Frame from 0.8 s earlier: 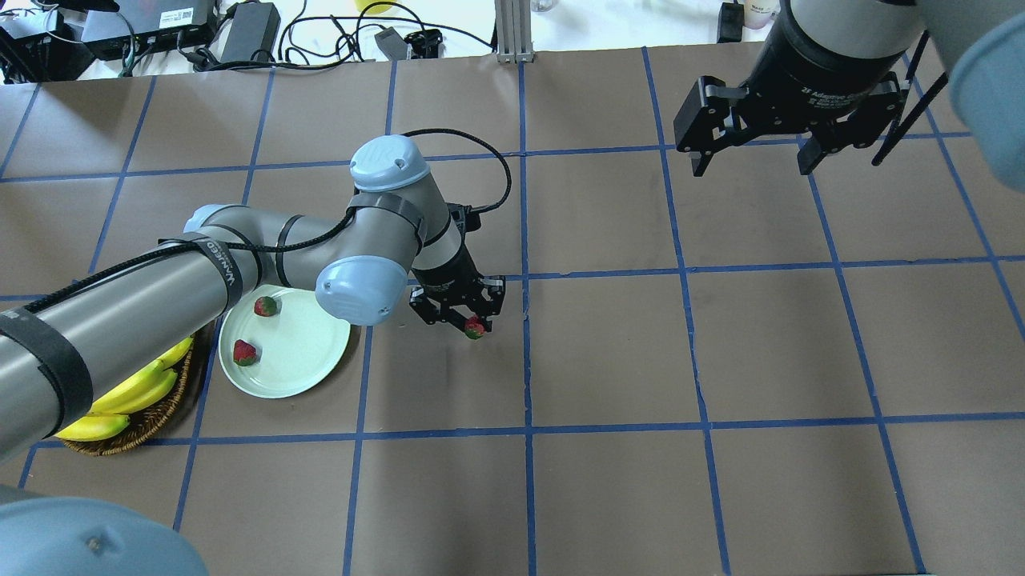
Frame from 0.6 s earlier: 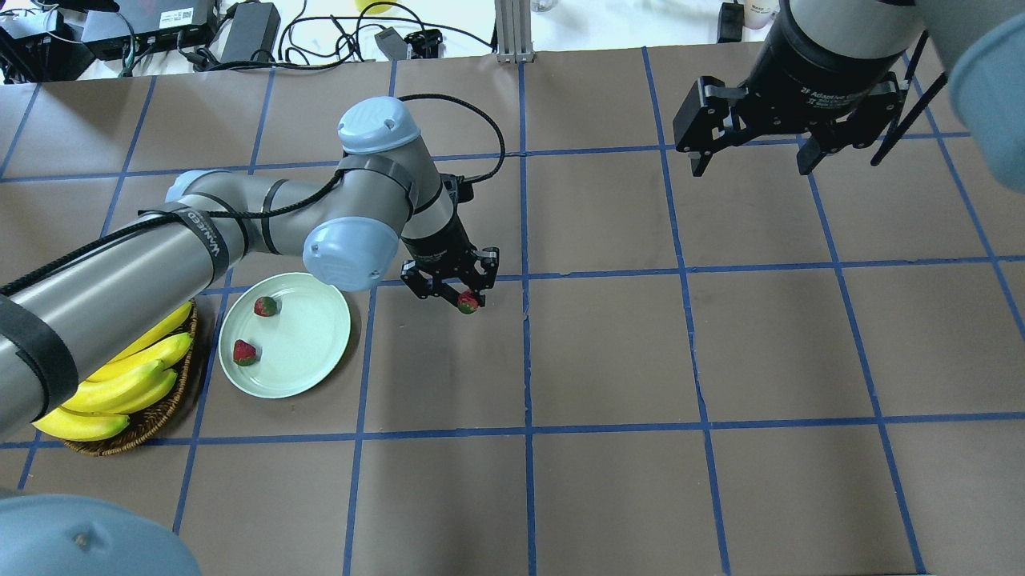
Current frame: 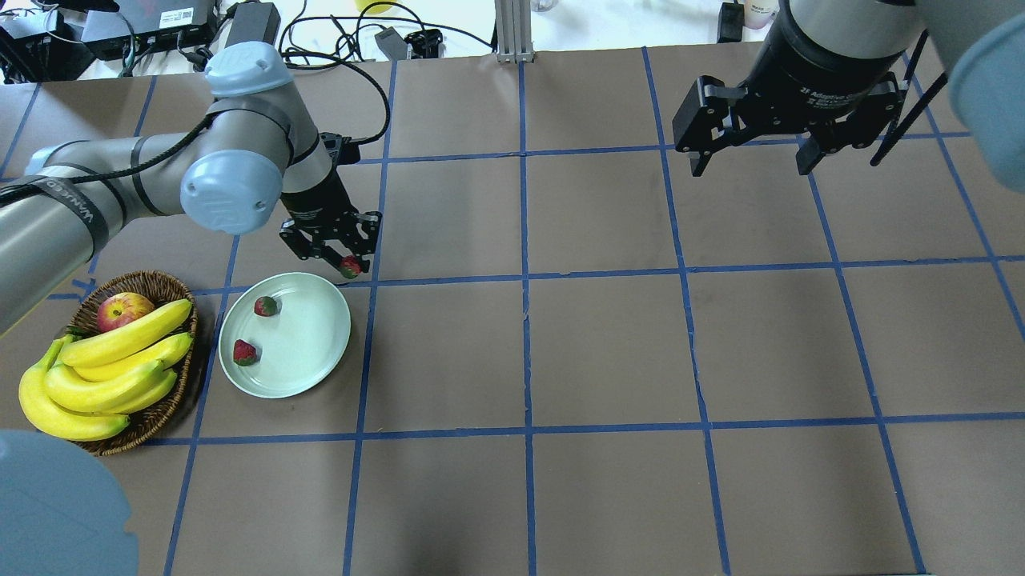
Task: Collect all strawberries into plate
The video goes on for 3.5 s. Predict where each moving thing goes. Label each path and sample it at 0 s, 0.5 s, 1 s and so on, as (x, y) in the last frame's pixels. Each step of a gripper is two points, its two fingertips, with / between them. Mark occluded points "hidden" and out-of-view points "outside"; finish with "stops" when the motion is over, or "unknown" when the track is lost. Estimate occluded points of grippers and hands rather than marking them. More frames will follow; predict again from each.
red strawberry: (349, 266) (308, 289) (285, 305) (301, 307) (314, 303) (319, 301) stops
robot's left gripper: (347, 273)/(368, 271) (284, 300)/(304, 301) (274, 314)/(296, 316) (253, 302)/(303, 306) (212, 246)/(277, 249) (161, 174)/(239, 172) (158, 174)/(242, 165) (175, 182)/(260, 169)

